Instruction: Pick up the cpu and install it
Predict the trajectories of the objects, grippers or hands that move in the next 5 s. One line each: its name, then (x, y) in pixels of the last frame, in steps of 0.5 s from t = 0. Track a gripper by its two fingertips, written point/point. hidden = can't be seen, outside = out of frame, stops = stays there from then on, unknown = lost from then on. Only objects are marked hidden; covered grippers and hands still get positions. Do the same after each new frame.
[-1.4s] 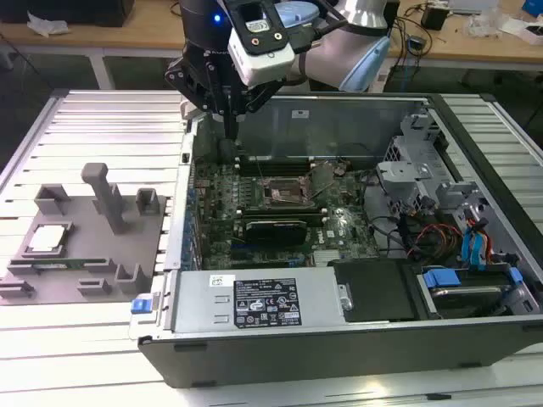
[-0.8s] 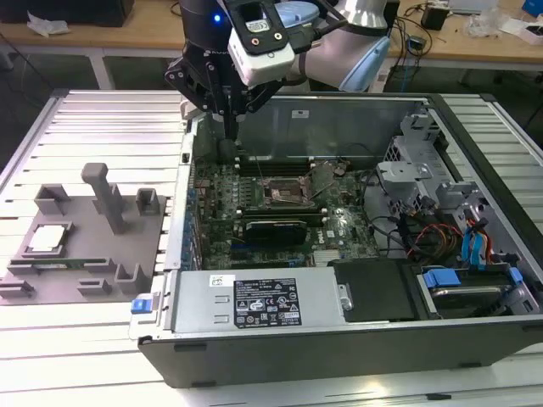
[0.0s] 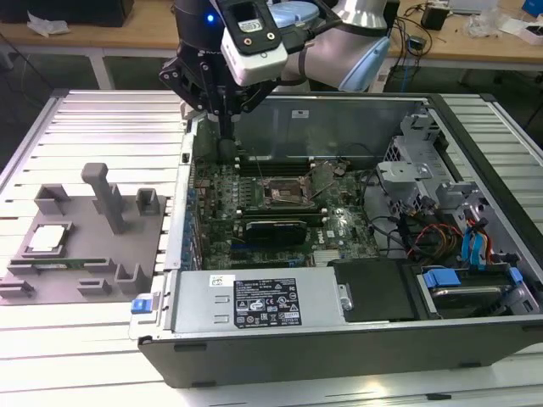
gripper: (228, 137)/(227, 137) (221, 137)/(220, 137) (215, 137)/(215, 137) (211, 137)/(210, 137) (204, 137)/(204, 137) (199, 137)/(198, 137) (196, 137)/(195, 137) (190, 137)/(189, 137) (184, 137)/(183, 137) (175, 137)/(175, 137) (164, 137)/(164, 137)

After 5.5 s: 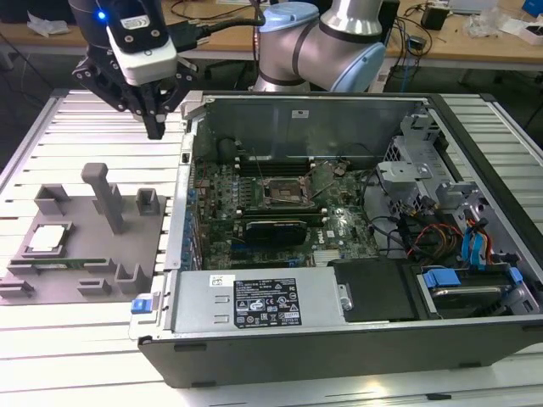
gripper: (157, 137)/(156, 137) (148, 137)/(147, 137) (141, 137)/(140, 137) (136, 137)/(135, 137) (128, 137)/(127, 137) (119, 137)/(118, 137) (106, 139)/(106, 139) (95, 141)/(94, 141) (87, 142)/(87, 142) (77, 143)/(76, 143) (66, 144)/(65, 144)

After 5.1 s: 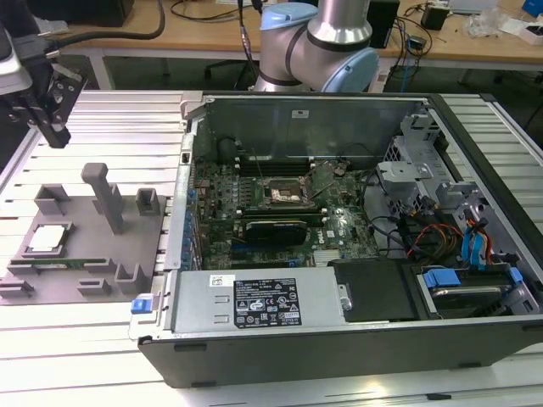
gripper: (63, 145)/(63, 145) (55, 150)/(55, 150) (51, 154)/(50, 154) (45, 157)/(44, 157) (41, 158)/(41, 158) (37, 160)/(36, 160) (32, 164)/(32, 164) (30, 167)/(29, 167) (28, 172)/(28, 171) (31, 178)/(31, 178) (31, 178)/(31, 178)

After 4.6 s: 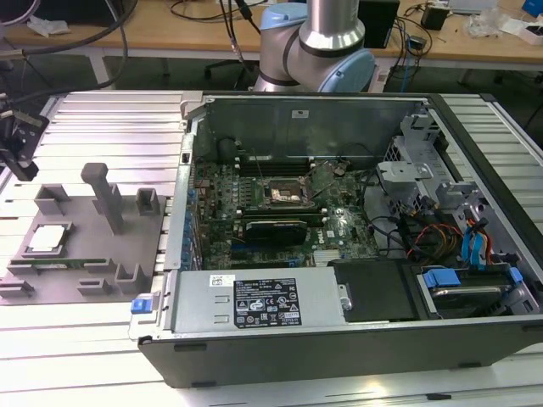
gripper: (31, 178)/(31, 178) (31, 178)/(31, 178) (31, 179)/(31, 179) (32, 180)/(32, 180) (33, 184)/(32, 184) (33, 189)/(33, 189) (33, 192)/(33, 192) (33, 195)/(32, 195) (32, 197)/(32, 197) (31, 200)/(30, 200) (30, 204)/(30, 204)

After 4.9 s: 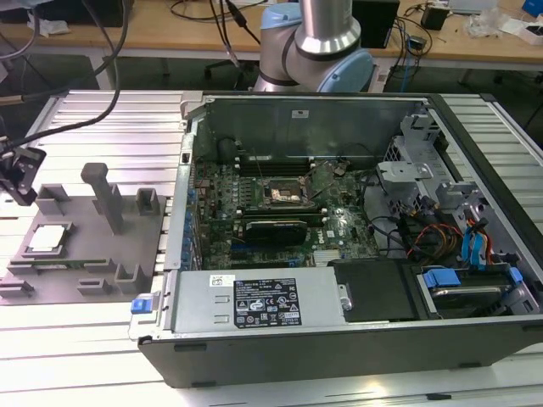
gripper: (30, 203)/(30, 203) (30, 207)/(29, 207) (32, 212)/(32, 212) (34, 217)/(34, 217) (34, 227)/(34, 227) (39, 234)/(38, 234) (45, 238)/(44, 238) (49, 235)/(48, 235) (46, 236)/(45, 236) (48, 236)/(43, 236) (56, 236)/(35, 236)

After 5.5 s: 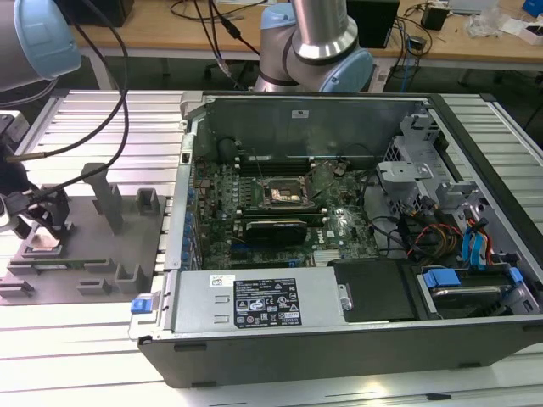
silver square CPU: (47, 237) (47, 237) (47, 237) (47, 237) (45, 236) (43, 234) (40, 231) (38, 230) (37, 229) (37, 229) (42, 233)

